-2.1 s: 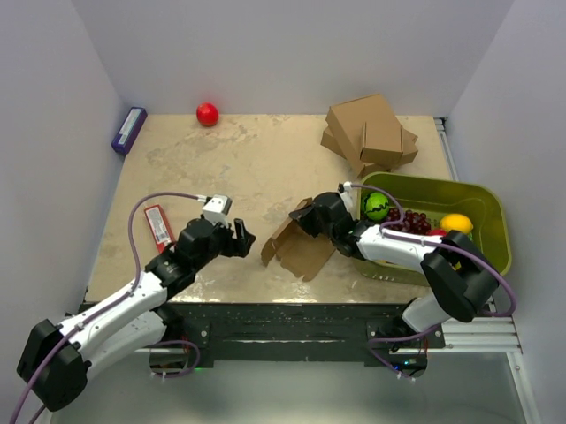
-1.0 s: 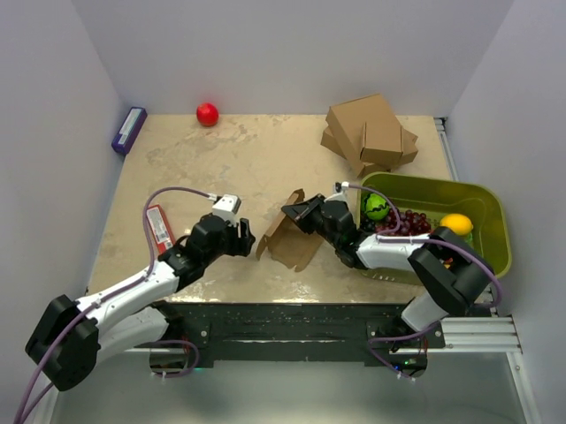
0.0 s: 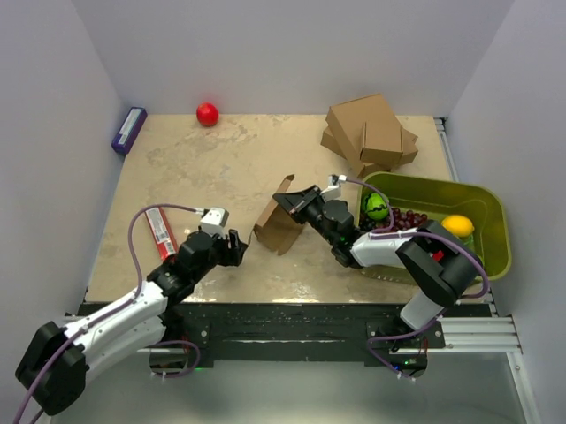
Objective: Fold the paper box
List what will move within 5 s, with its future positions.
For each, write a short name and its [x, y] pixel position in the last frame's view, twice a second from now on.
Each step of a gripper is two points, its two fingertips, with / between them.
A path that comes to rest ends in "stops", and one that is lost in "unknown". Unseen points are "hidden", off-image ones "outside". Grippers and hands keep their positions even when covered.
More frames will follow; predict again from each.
unfolded brown paper box: [279, 219] [281, 226] [282, 229] [288, 233] [287, 234] [282, 232] [278, 237] [278, 237] [280, 236] stops
robot's left gripper: [229, 240]/[245, 244] [215, 232]/[233, 234] [205, 235]/[224, 235] [206, 238]/[226, 238] [210, 239]/[230, 240] [205, 234]/[226, 234] [208, 238]/[228, 238] [224, 254]/[241, 256] [242, 250]/[256, 253] [248, 246]/[262, 250] [251, 245]/[267, 249]
robot's right gripper: [275, 198]/[276, 198] [275, 205]/[276, 205] [261, 204]/[261, 205] [269, 210]/[270, 210] [293, 207]/[293, 208] [266, 207]/[267, 207] [265, 213]/[265, 213] [265, 211]/[265, 212] [266, 211]/[266, 211] [268, 212]/[268, 212] [272, 213]/[272, 213]

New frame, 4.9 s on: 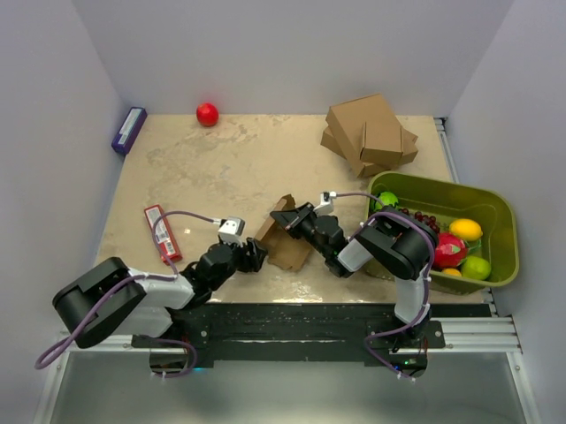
unfolded brown paper box: [284, 238] [285, 238] [287, 239] [291, 241] [288, 244] [285, 252] [282, 261] [282, 266] [279, 269] [274, 271] [270, 275]
robot's left gripper: [250, 245]/[267, 249] [254, 242]/[269, 245] [261, 238]/[270, 238] [265, 236]/[271, 237] [255, 236]/[261, 237] [249, 231]/[255, 233] [257, 245]/[262, 248] [261, 250]/[264, 253] [260, 250]/[263, 253] [254, 244]/[265, 253] [247, 233]/[263, 247]
robot's right gripper: [272, 213]/[272, 213] [273, 213]/[273, 214] [275, 214]/[276, 214] [283, 214]/[284, 214] [276, 199]/[286, 208] [291, 199]/[313, 196] [280, 228]/[299, 212] [278, 244]/[291, 224] [282, 241]/[282, 241] stops

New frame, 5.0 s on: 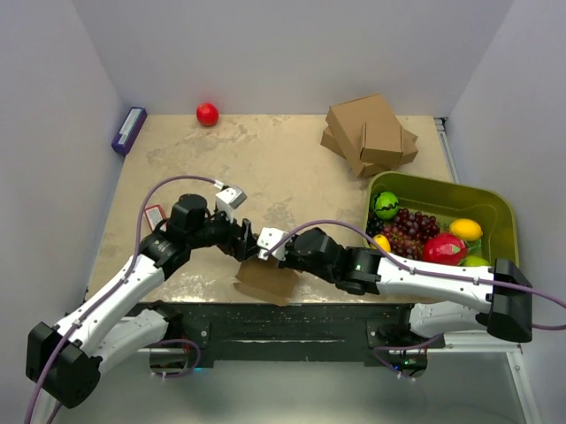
unfolded brown paper box: [270, 275] [273, 279] [275, 280] [283, 283] [293, 293] [293, 293] [293, 293] [295, 291] [281, 261] [273, 234] [277, 232]
robot's left gripper: [247, 233]/[263, 247] [243, 228]/[261, 237] [249, 229]/[266, 233] [253, 241]/[263, 243] [236, 232]/[254, 234] [217, 228]/[241, 230] [215, 229]/[240, 233] [215, 230]/[239, 233] [211, 227]/[236, 230] [212, 224]/[235, 226] [213, 235]/[233, 237]
robot's right gripper: [283, 243]/[283, 243] [284, 243]/[284, 243] [284, 244]/[284, 243] [284, 246]/[286, 238] [275, 246]/[289, 236] [265, 262]/[282, 269] [261, 246]/[274, 255] [273, 259]/[278, 262] [267, 238]/[267, 238] [262, 203]/[262, 203] [268, 206]/[268, 206]

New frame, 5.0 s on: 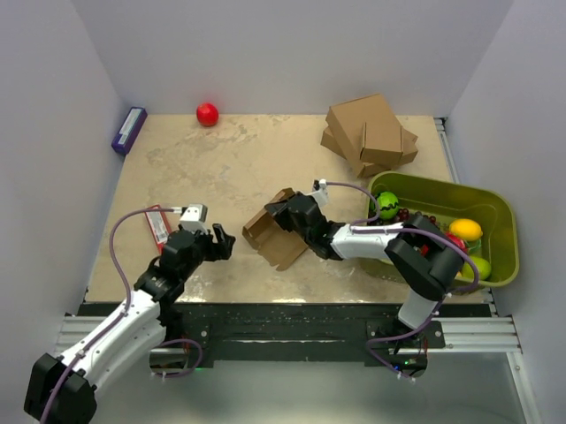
unfolded brown paper box: [277, 232] [279, 235] [282, 236] [286, 236] [290, 235] [283, 238] [274, 243] [269, 249] stops
robot's left gripper: [213, 235]/[233, 237] [235, 245]/[252, 250] [246, 237]/[258, 240] [254, 233]/[263, 235] [257, 228]/[261, 229] [256, 226]/[258, 226] [249, 228]/[251, 228] [246, 230]/[248, 231] [242, 230]/[244, 231] stops
robot's right gripper: [268, 206]/[268, 206] [272, 209]/[272, 209] [273, 209]/[273, 210] [277, 212]/[277, 212] [282, 210]/[282, 211] [281, 206]/[287, 211] [282, 201]/[304, 202] [293, 228]/[317, 216] [293, 238]/[294, 237] [293, 236]/[293, 236] [297, 233]/[297, 233]

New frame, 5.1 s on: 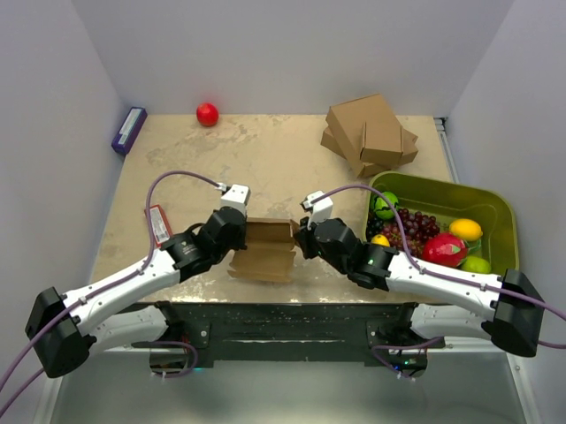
unfolded brown paper box: [264, 250] [257, 250] [255, 249] [254, 248] [253, 247] [253, 246] [253, 246] [252, 246] [251, 244] [252, 244] [253, 250]
robot's left gripper: [240, 227]/[242, 228] [232, 227]/[233, 227] [233, 222]/[234, 222] [230, 225]/[232, 225] [229, 224]/[231, 225] [229, 224]/[230, 224] [228, 224]/[230, 224] [228, 224]/[230, 224] [227, 224]/[228, 224] [224, 226]/[225, 227] [226, 230]/[228, 230]
robot's right gripper: [297, 233]/[298, 233] [289, 236]/[309, 227] [279, 219]/[298, 217] [268, 225]/[283, 226] [269, 218]/[283, 220] [267, 214]/[279, 217] [268, 218]/[280, 222] [265, 216]/[276, 220] [265, 212]/[271, 216] [265, 211]/[265, 211] [271, 218]/[281, 223]

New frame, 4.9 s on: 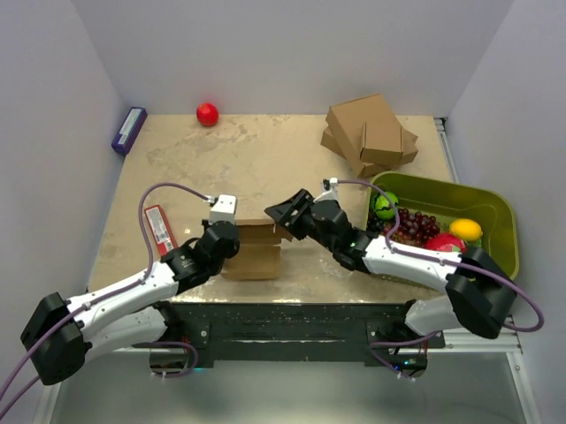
robot's left gripper: [226, 229]/[228, 229] [228, 231]/[230, 231] [229, 233]/[231, 233] [234, 235]/[236, 235] [237, 233]/[238, 234] [237, 232]/[238, 233] [237, 232]/[238, 232] [237, 234]/[239, 234] [235, 236]/[236, 236] stops
robot's right gripper: [266, 210]/[277, 219] [263, 245]/[268, 245] [271, 258]/[274, 258] [277, 259]/[280, 259] [285, 249]/[295, 250] [282, 244]/[293, 244] [283, 243]/[288, 243] [276, 245]/[279, 244] [272, 247]/[275, 247] [269, 237]/[287, 235] [284, 244]/[303, 242]

